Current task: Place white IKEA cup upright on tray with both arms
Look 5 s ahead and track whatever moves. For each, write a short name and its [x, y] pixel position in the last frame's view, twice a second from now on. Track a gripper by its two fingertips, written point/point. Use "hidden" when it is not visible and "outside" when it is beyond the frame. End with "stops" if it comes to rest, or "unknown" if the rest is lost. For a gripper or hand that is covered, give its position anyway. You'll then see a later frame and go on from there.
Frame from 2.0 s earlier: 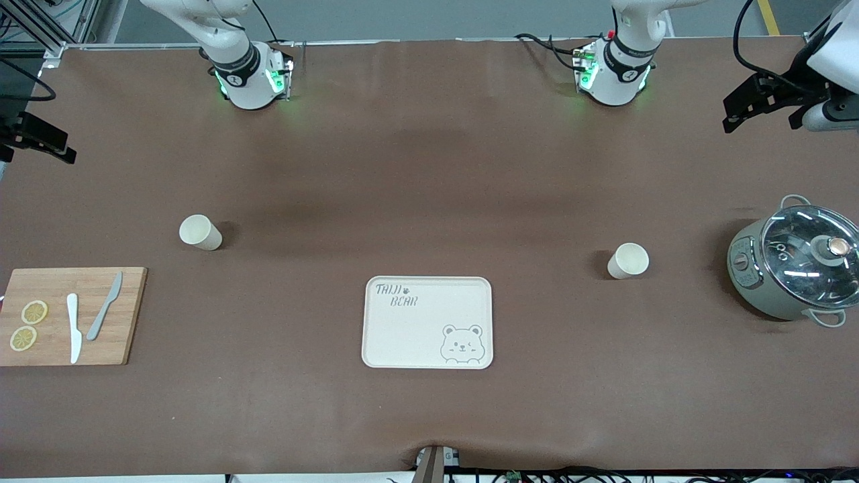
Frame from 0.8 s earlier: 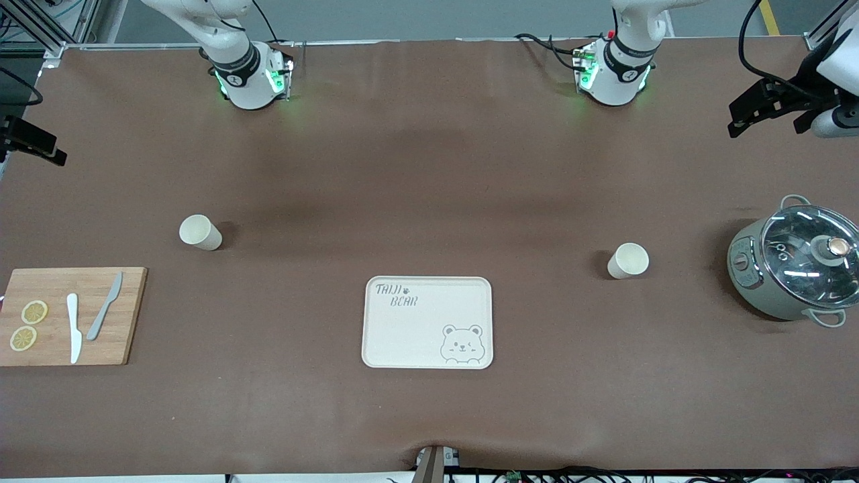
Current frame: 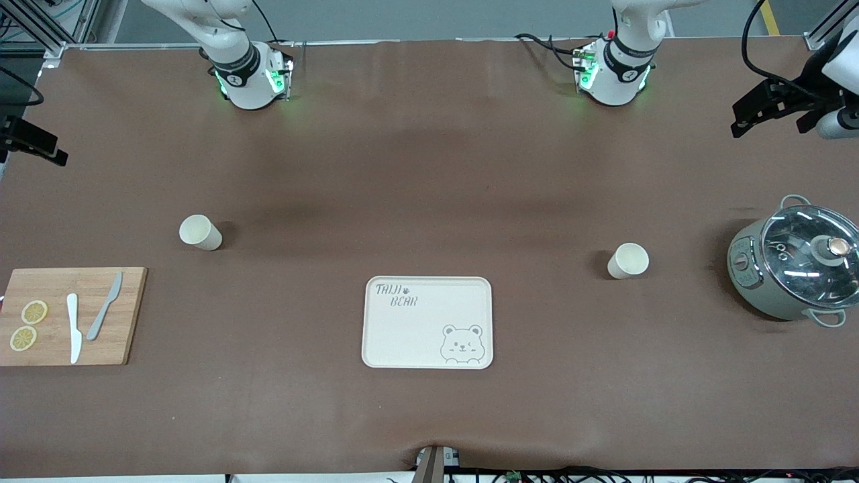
robot's left gripper: [735, 133]/[796, 129] [736, 137]/[796, 133] [739, 144]/[797, 139] [729, 159]/[784, 155] [720, 171]/[773, 167] [713, 188]/[765, 184] [701, 206]/[751, 203] [665, 238]/[708, 232] [643, 247]/[681, 242] [631, 254]/[666, 248] [631, 259]/[658, 254]

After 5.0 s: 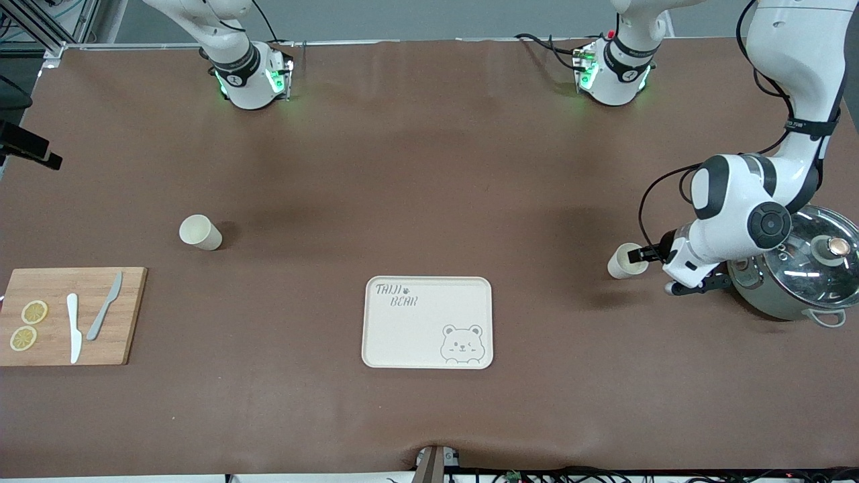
white cup: [628, 260] [627, 262] [625, 271] [620, 279] [584, 285] [538, 294] [501, 303] [476, 304] stops
robot's left gripper: [631, 259]/[658, 254] [637, 267]/[645, 265] [639, 269]/[640, 268] [641, 275]/[642, 274] [596, 278]/[597, 277] [545, 287]/[546, 287] [509, 297]/[510, 296] [484, 299]/[485, 298] [484, 303]/[489, 299] [472, 315]/[499, 296] [496, 316]/[527, 290]
robot's right gripper: [6, 161]/[59, 165] outside/[49, 167] outside/[43, 189] [7, 215]/[54, 222] [18, 234]/[62, 242] [53, 241]/[92, 249] [90, 222]/[124, 231] [130, 222]/[161, 232] [136, 225]/[167, 235] [138, 223]/[168, 234] [147, 222]/[177, 232]

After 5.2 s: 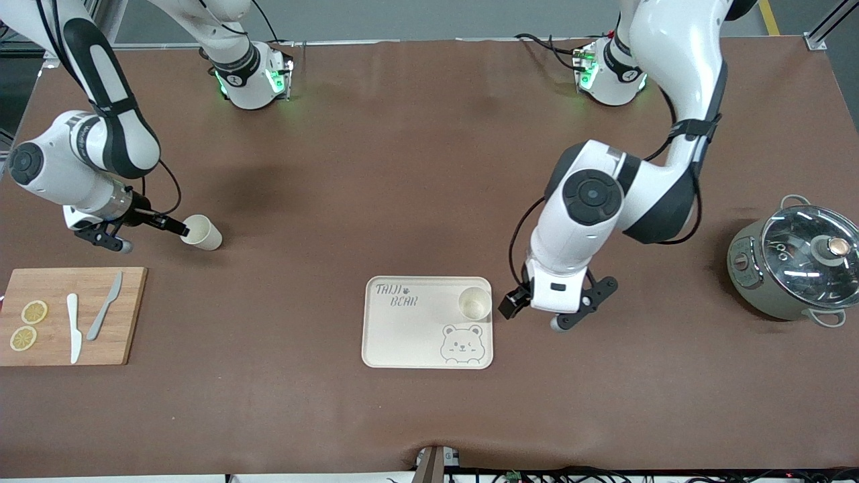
white cup: [200, 232] [200, 232] [207, 232] [192, 228] [171, 228] [202, 247] [247, 270] [291, 292] [341, 290] [383, 294] [383, 298]
robot's left gripper: [511, 312]/[545, 287] [559, 297]/[597, 271] [627, 285]/[667, 259] [695, 279]/[738, 253] [728, 269]/[776, 249] [751, 260]/[801, 242] [777, 242]/[831, 228] [786, 233]/[843, 223] [779, 228]/[837, 221] [767, 220]/[825, 215] [748, 208]/[807, 205]
robot's right gripper: [156, 221]/[185, 232] [181, 223]/[196, 229] [196, 227]/[197, 227] [178, 223]/[178, 224] [155, 222]/[156, 222] [186, 239]/[187, 239] [240, 277]/[241, 277] [282, 282]/[283, 283] [333, 281]/[334, 281] [375, 284]/[376, 285] [381, 290]/[382, 291]

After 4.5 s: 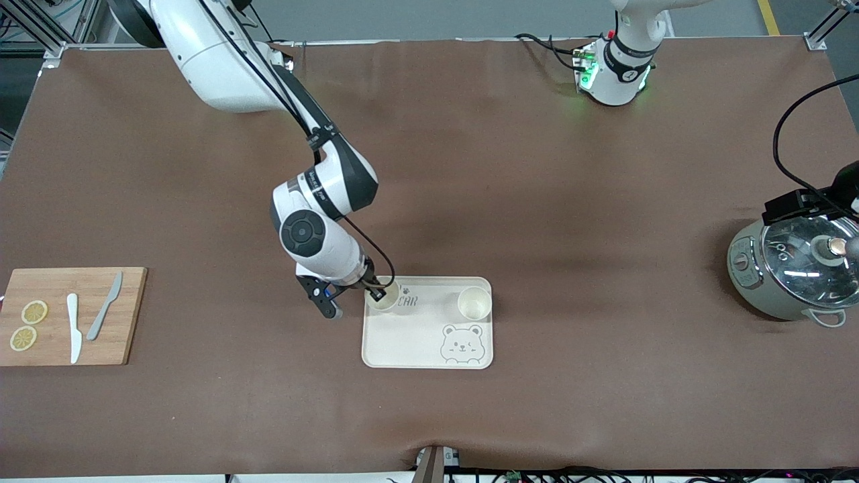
robot's left gripper: [768, 221]/[825, 215] [749, 209]/[807, 206] [737, 182]/[795, 181] [735, 171]/[793, 169] [743, 171]/[802, 169] [742, 169]/[801, 167] [732, 157]/[791, 156] [732, 146]/[793, 145] [713, 150]/[773, 150] [735, 149]/[796, 148] [738, 149]/[799, 147]
robot's right gripper: [374, 284]/[375, 285] [381, 290]/[382, 290] [370, 291]/[378, 300] [341, 286]/[364, 316] [282, 293]/[305, 330] [199, 271]/[224, 309] [145, 253]/[177, 286] [95, 205]/[140, 224] [61, 181]/[114, 188] [30, 177]/[87, 181] [19, 178]/[79, 179]

